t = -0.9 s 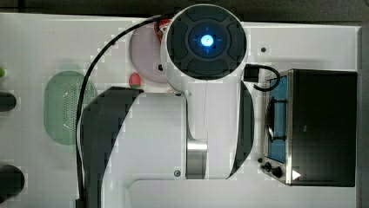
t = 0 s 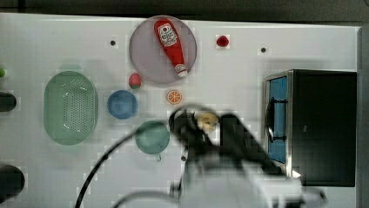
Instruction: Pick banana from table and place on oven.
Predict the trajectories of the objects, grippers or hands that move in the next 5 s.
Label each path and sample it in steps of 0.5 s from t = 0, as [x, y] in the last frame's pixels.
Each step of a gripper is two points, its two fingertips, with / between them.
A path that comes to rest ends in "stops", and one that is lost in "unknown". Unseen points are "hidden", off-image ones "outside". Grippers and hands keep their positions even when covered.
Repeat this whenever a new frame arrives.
peeled yellow toy banana: [205, 122] hidden [205, 122] [205, 122] [207, 123] [207, 117] [208, 111] [240, 108] [291, 123] hidden hidden
gripper: [219, 159]/[191, 123] [208, 133]/[190, 110] [209, 137]/[194, 116] [207, 136]/[193, 117] [208, 132]/[201, 122] [204, 130]/[199, 123] [210, 120]/[204, 111] [240, 107]/[232, 94] [305, 131]/[298, 118] [338, 151]/[332, 141] [332, 138]/[323, 127]

